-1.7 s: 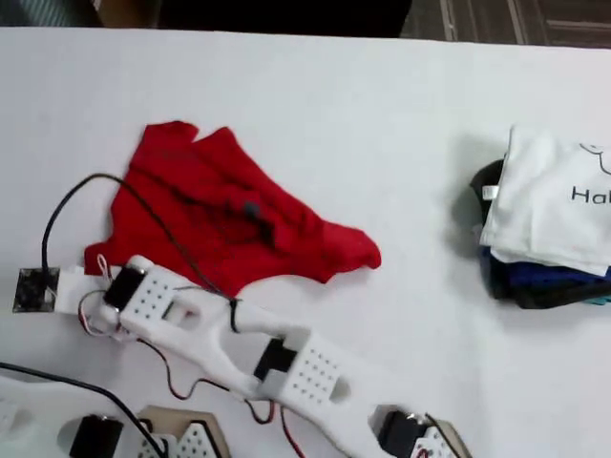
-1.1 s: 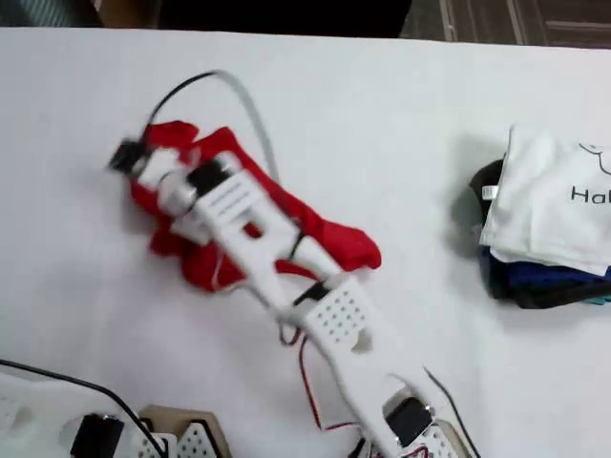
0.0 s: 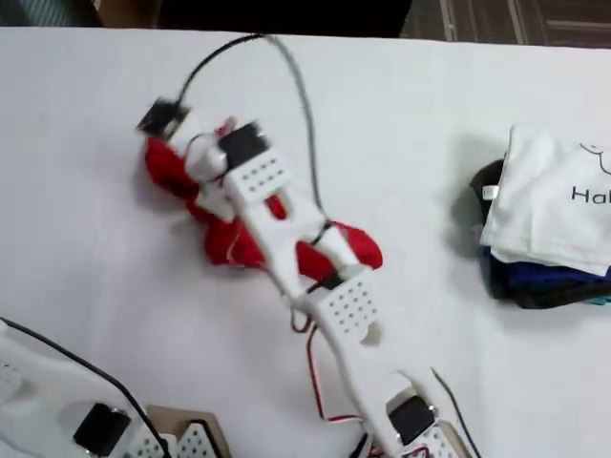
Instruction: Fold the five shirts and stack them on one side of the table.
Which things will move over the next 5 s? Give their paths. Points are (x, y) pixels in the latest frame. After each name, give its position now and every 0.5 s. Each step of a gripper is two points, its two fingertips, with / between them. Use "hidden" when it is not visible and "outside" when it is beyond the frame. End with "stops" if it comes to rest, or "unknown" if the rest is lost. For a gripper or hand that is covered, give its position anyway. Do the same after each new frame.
red T-shirt: (248, 203) (250, 202) (251, 201) (260, 185) (278, 181) (287, 187) (292, 190) (297, 185) (302, 180) stops
left gripper: outside outside outside outside (74, 208)/(52, 216) (135, 215)/(111, 220) (225, 217)/(191, 216) (274, 244)/(236, 233) (294, 268)/(259, 252) (300, 257)/(270, 247) (267, 234)/(259, 232)
right gripper: (210, 203)/(230, 175) (211, 205)/(231, 174) (224, 182)/(236, 163) (238, 119)/(246, 112) (289, 64)/(299, 57) (335, 49)/(345, 43) (363, 58)/(372, 54) (386, 52)/(395, 48) (397, 41)/(407, 37) (398, 41)/(408, 37) (398, 49)/(408, 46)

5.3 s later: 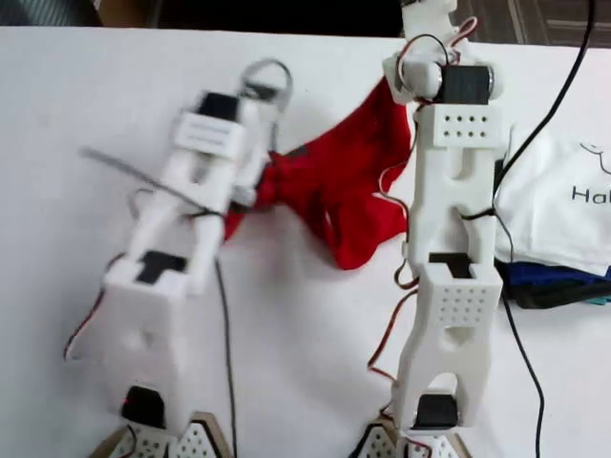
red T-shirt: (305, 176) (294, 158) (305, 161) (317, 164) (319, 188) (304, 207) (277, 220) (250, 233) (251, 211) (248, 219) (247, 251)
left gripper: (238, 208)/(230, 207) (157, 162)/(148, 162) (114, 144)/(105, 143) (71, 125)/(62, 124) (41, 131)/(31, 125) (38, 133)/(27, 127) (51, 128)/(40, 126) (63, 124)/(53, 124) (98, 110)/(90, 111) (106, 116)/(97, 117) (106, 198)/(97, 199)
right gripper: (398, 62)/(408, 58) (390, 37)/(400, 32) (437, 34)/(453, 22) (485, 31)/(506, 13) (503, 59)/(525, 34) (456, 72)/(475, 47) (369, 69)/(385, 51) (283, 67)/(294, 55) (325, 35)/(334, 30) (338, 75)/(348, 69) (271, 162)/(291, 144)

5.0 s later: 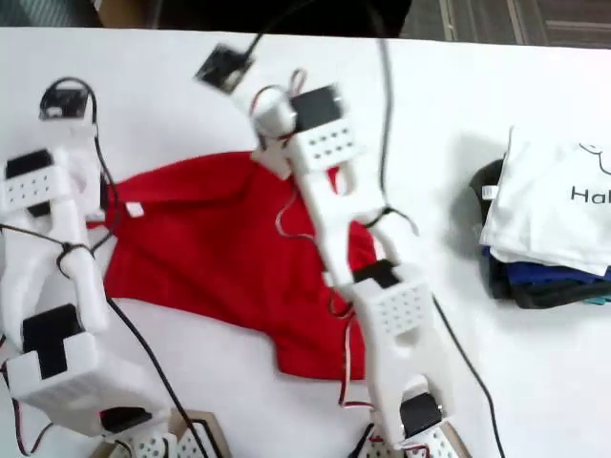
left gripper: (106, 198)/(97, 199) (115, 212)/(106, 214) stops
right gripper: (271, 162)/(291, 144) (245, 195)/(272, 167) (257, 169)/(265, 162) (271, 187)/(279, 180) (285, 239)/(293, 229) (293, 254)/(303, 237) (301, 269)/(312, 244) (305, 280)/(316, 250) (303, 287)/(312, 254) (304, 278)/(308, 262) (306, 255)/(310, 245)

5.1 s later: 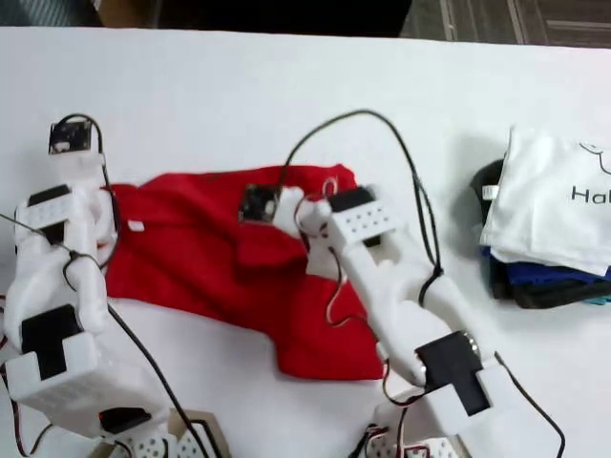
red T-shirt: (250, 260) (251, 259) (259, 230) (284, 200) (306, 249) (323, 269) (338, 279) (354, 289) (354, 302) (291, 243) (269, 210)
left gripper: (115, 217)/(106, 219) (115, 202)/(106, 204) (102, 150)/(94, 150) (55, 146)/(44, 145) (24, 201)/(12, 194) (27, 222)/(15, 214) (39, 235)/(27, 227) (50, 247)/(39, 239) (45, 268)/(32, 259) (55, 184)/(44, 180) (95, 126)/(85, 125)
right gripper: (306, 250)/(310, 240) (311, 176)/(318, 167) (354, 84)/(365, 74) (440, 22)/(459, 3) (497, 163)/(514, 119) (513, 201)/(530, 147) (520, 206)/(537, 146) (527, 211)/(544, 144) (539, 255)/(557, 193) (373, 84)/(381, 51) (339, 29)/(352, 16)

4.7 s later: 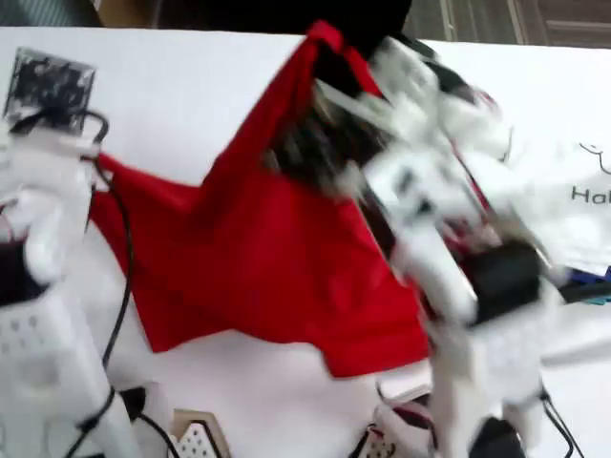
red T-shirt: (274, 229) (265, 198) (264, 188) (273, 219) (284, 237) (285, 240) stops
left gripper: (84, 158)/(74, 156) (102, 105)/(93, 104) (109, 106)/(99, 105) (122, 173)/(114, 172) (130, 230)/(121, 229) (135, 254)/(127, 252) (141, 278)/(132, 276) (144, 292)/(136, 290) (144, 293)/(136, 291) (149, 309)/(140, 307) (151, 316)/(142, 314)
right gripper: (322, 43)/(335, 28) (350, 19)/(363, 9) (361, 28)/(372, 19) (369, 96)/(379, 90) (382, 136)/(390, 130) (388, 165)/(396, 158) (394, 194)/(401, 187) (397, 218)/(404, 211) (396, 239)/(404, 233) (394, 256)/(402, 249) (391, 273)/(402, 264)

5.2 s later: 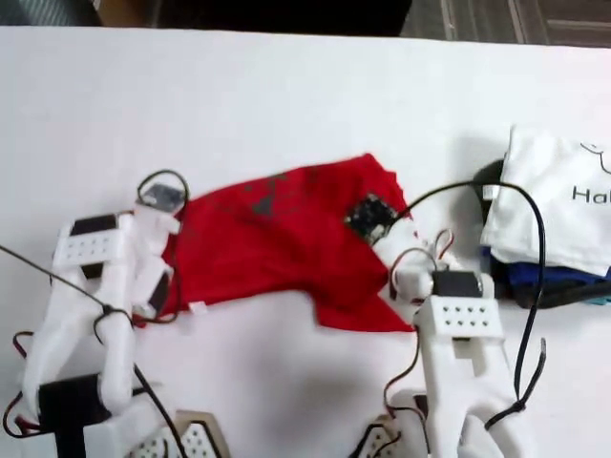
red T-shirt: (286, 244) (286, 244) (284, 246) (281, 248) (281, 248) (279, 247) (277, 243) stops
left gripper: (151, 317)/(142, 315) (150, 314)/(140, 312) (148, 298)/(130, 295) (160, 290)/(120, 284) (163, 251)/(122, 249) (160, 242)/(121, 240) (149, 225)/(116, 226) (143, 189)/(111, 192) (151, 209)/(118, 214) (136, 197)/(104, 201) (131, 177)/(99, 182)
right gripper: (390, 281)/(402, 269) (410, 294)/(432, 271) (414, 278)/(439, 255) (392, 244)/(422, 221) (363, 211)/(391, 188) (350, 208)/(378, 185) (366, 198)/(393, 176) (359, 181)/(387, 159) (353, 188)/(381, 166) (355, 181)/(383, 159) (341, 170)/(369, 148)

